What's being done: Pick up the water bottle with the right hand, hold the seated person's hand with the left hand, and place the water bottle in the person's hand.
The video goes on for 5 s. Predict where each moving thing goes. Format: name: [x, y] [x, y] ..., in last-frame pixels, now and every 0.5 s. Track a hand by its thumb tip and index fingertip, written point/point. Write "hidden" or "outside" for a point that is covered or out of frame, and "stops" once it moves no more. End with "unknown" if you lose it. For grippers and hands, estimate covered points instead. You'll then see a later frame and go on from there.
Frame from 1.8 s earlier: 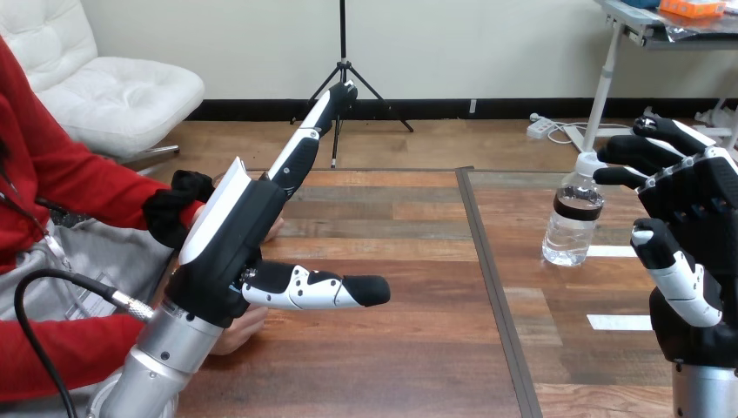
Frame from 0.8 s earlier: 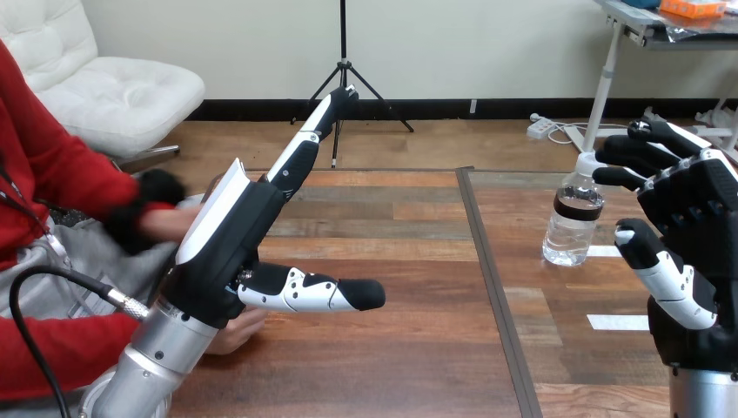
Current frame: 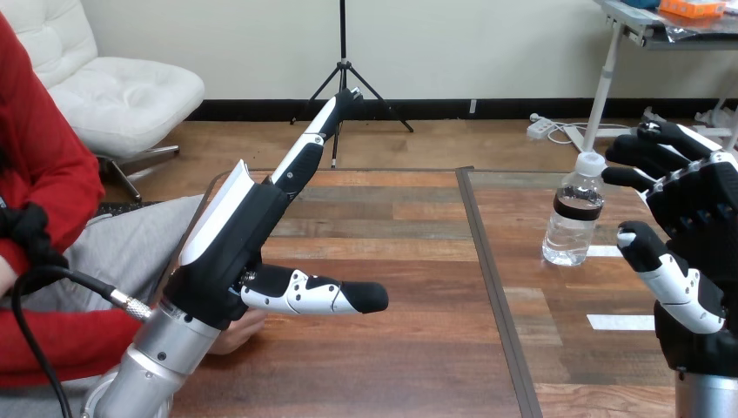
right robot hand: [623, 230]/[640, 128] [617, 230]/[640, 127] [619, 217]/[658, 119] [620, 204]/[675, 111] [619, 193]/[688, 104] [607, 190]/[680, 108] [601, 179]/[673, 99] [588, 163]/[654, 81] [573, 147]/[632, 64] [557, 142]/[607, 66] [536, 148]/[582, 78]

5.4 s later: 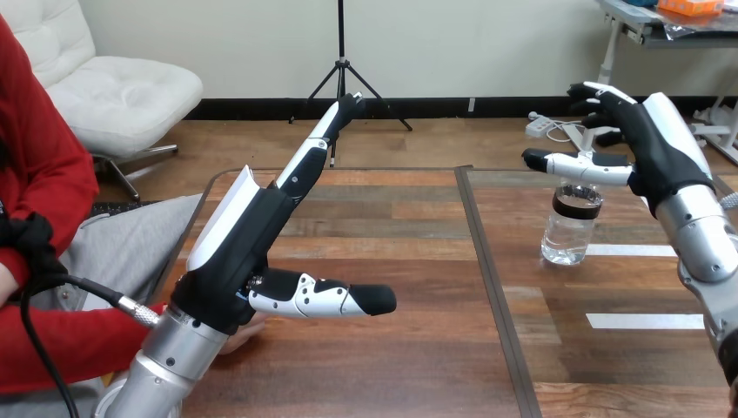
clear water bottle: [573, 212] [573, 212] [573, 212] [573, 212] [571, 213] [568, 216] [564, 221] [556, 223] [547, 225] stops
right robot hand: [524, 156]/[568, 91] [521, 164]/[565, 100] [521, 174]/[565, 111] [524, 182]/[566, 121] [526, 182]/[565, 123] [527, 181]/[563, 124] [524, 179]/[559, 125] [514, 179]/[547, 129] [503, 179]/[533, 135] [497, 184]/[528, 150] [503, 192]/[535, 167]

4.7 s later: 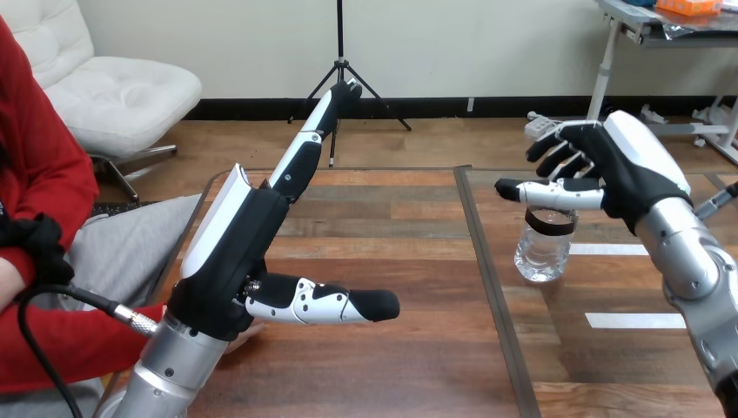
left robot hand: [398, 305]/[360, 87] [398, 305]/[360, 87] [399, 307]/[362, 89] [401, 309]/[363, 93] [399, 309]/[363, 101] [399, 303]/[363, 103] [405, 284]/[370, 79] [405, 284]/[372, 75] [405, 285]/[372, 75] [404, 287]/[372, 78] [402, 291]/[370, 82]
right robot hand: [497, 187]/[528, 158] [506, 195]/[540, 172] [524, 194]/[558, 176] [545, 178]/[581, 160] [558, 154]/[595, 131] [570, 122]/[607, 99] [583, 68]/[643, 40] [598, 62]/[683, 16] [586, 93]/[668, 18] [559, 134]/[628, 50] [533, 163]/[597, 103]

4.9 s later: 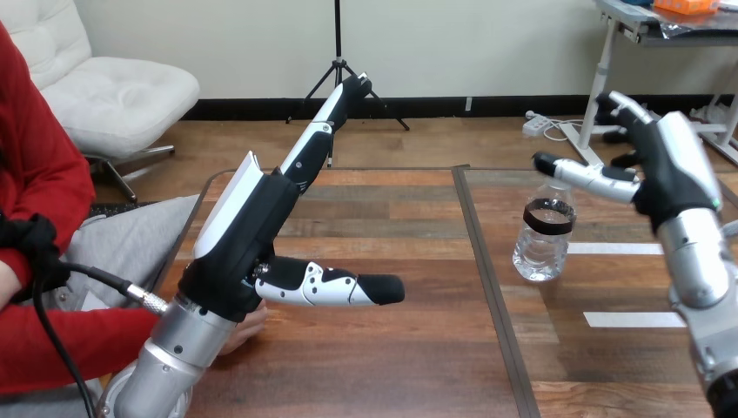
left robot hand: [402, 290]/[370, 82] [401, 297]/[367, 86] [396, 303]/[362, 93] [391, 306]/[356, 97] [381, 302]/[346, 92] [375, 301]/[341, 90] [372, 304]/[337, 91] [371, 308]/[337, 95] [372, 311]/[339, 95] [369, 313]/[338, 94] [361, 317]/[330, 96]
right robot hand: [534, 161]/[598, 99] [525, 182]/[586, 129] [524, 205]/[585, 156] [520, 220]/[579, 172] [514, 228]/[575, 182] [508, 238]/[570, 196] [502, 251]/[563, 211] [496, 257]/[557, 219] [494, 257]/[556, 221] [493, 255]/[555, 221] [489, 253]/[551, 221]

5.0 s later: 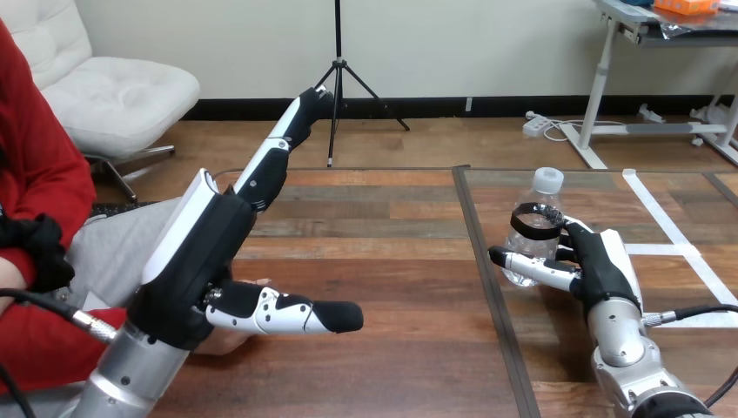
clear water bottle: [534, 230] [533, 232] [531, 239] [529, 246] [526, 247] [522, 247] [513, 238] [491, 238] [480, 242] [471, 245] [463, 242]
left robot hand: [361, 316]/[331, 96] [355, 322]/[324, 102] [355, 321]/[323, 101] [354, 320]/[322, 100] [355, 320]/[323, 100] [356, 320]/[325, 102] [356, 319]/[325, 103] [357, 321]/[327, 109] [344, 323]/[311, 114] [326, 324]/[290, 120] [305, 327]/[278, 136]
right robot hand: [489, 253]/[551, 221] [490, 252]/[549, 224] [493, 254]/[546, 225] [496, 256]/[543, 226] [497, 252]/[539, 224] [496, 246]/[533, 221] [487, 237]/[522, 209] [469, 237]/[502, 208] [458, 241]/[491, 209] [450, 245]/[482, 210] [443, 245]/[474, 206]
human hand with black scrunchie on the left: outside outside outside outside outside outside outside outside outside [0, 263]/[0, 294] [147, 183]/[164, 206]

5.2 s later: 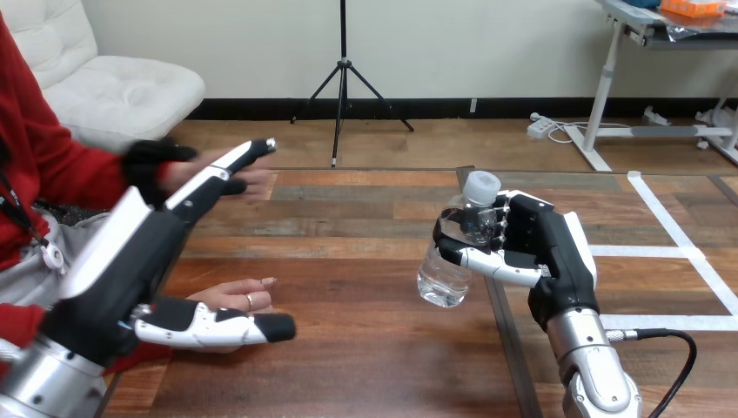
clear water bottle: [459, 240] [458, 238] [454, 234] [455, 230] [458, 226] [454, 219] [459, 211] [461, 210] [463, 208] [465, 204] [465, 201]
left robot hand: [294, 328]/[274, 144] [279, 324]/[270, 164] [275, 324]/[269, 172] [266, 335]/[265, 185] [255, 348]/[261, 200] [233, 355]/[251, 210] [214, 352]/[242, 219] [205, 359]/[236, 229] [196, 368]/[229, 240] [191, 375]/[226, 254] [189, 380]/[223, 268]
right robot hand: [439, 246]/[470, 203] [437, 242]/[469, 199] [435, 240]/[466, 194] [438, 235]/[469, 188] [442, 231]/[474, 182] [439, 227]/[472, 176] [443, 221]/[476, 167] [446, 219]/[479, 166] [448, 217]/[481, 164] [448, 214]/[482, 160] [448, 212]/[483, 156]
human hand with black scrunchie on the left: [244, 150]/[273, 163] [266, 165]/[286, 171] [265, 180]/[281, 191] [224, 229]/[247, 235] [173, 286]/[205, 284] [160, 297]/[191, 292] [217, 272]/[250, 263] [212, 281]/[240, 272] [201, 282]/[227, 276] [201, 275]/[227, 270] [212, 266]/[237, 260]
human hand with ring on the right: [276, 281]/[270, 300] [274, 282]/[270, 300] [274, 283]/[270, 301] [275, 283]/[270, 301] [276, 283]/[271, 301] [279, 286]/[274, 304] [288, 291]/[281, 307] [283, 284]/[278, 301] [288, 291]/[279, 307] [287, 291]/[278, 308] [280, 282]/[272, 300]

